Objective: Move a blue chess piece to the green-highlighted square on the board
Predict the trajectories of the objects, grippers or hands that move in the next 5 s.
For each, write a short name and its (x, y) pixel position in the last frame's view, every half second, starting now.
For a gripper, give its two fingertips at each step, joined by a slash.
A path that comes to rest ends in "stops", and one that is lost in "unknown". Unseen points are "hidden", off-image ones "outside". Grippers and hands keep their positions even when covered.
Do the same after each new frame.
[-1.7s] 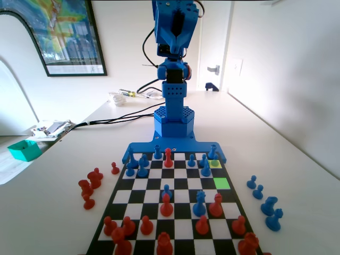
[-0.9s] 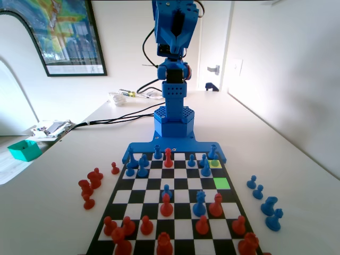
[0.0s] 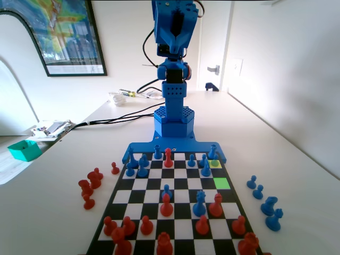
gripper: (170, 66)/(170, 66) (171, 69)/(171, 69) (193, 86)/(193, 86) (216, 122)/(216, 122) (217, 142)/(218, 140) (216, 152)/(218, 148) (214, 159)/(216, 155) (214, 161)/(217, 157) (215, 164)/(218, 160) (216, 167)/(219, 162) (214, 169)/(217, 165)

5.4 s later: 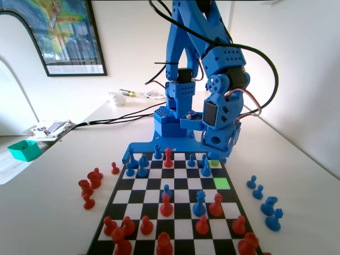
blue pawn: (215, 160) (219, 161) (227, 167) (226, 177) (223, 179) stops
gripper: (214, 171)/(216, 167) (214, 170)/(214, 169) (225, 178)/(226, 177) (222, 189)/(223, 188) (219, 189)/(220, 188) (221, 189)/(226, 186) (225, 171)/(226, 170) (212, 87)/(212, 87) (182, 51)/(182, 51) (177, 66)/(177, 66) (171, 65)/(171, 65)

